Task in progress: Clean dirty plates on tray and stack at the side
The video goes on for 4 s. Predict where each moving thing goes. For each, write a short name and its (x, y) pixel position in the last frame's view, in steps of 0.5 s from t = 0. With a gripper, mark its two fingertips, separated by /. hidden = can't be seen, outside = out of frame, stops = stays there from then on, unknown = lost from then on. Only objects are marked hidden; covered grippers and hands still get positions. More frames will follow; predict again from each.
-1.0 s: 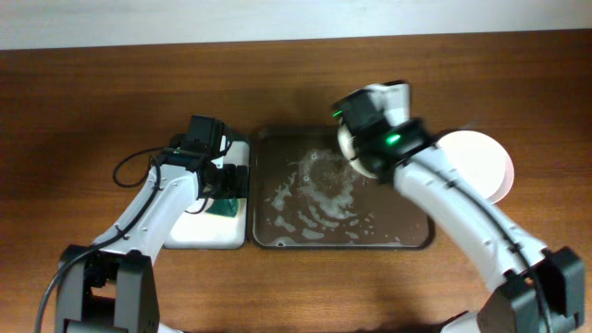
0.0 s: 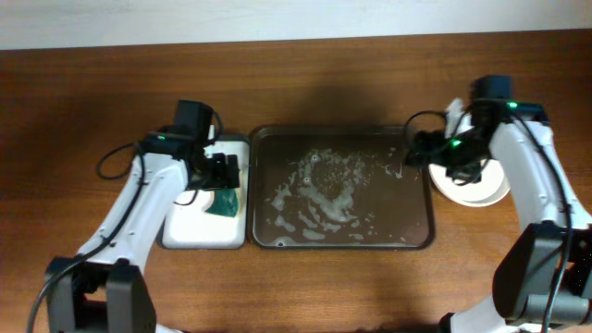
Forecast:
robot's left gripper: (191, 182)/(235, 177) (171, 214)/(217, 206) (160, 225)/(209, 220) (160, 226)/(209, 221) (161, 226)/(209, 221) (161, 226)/(209, 221) (163, 204)/(213, 210) (171, 210)/(219, 216) (171, 210)/(219, 216)
robot's right gripper: (406, 163)/(444, 173) (405, 187)/(454, 184) (413, 202)/(463, 199) (413, 198)/(464, 189) (403, 206)/(450, 197) stops

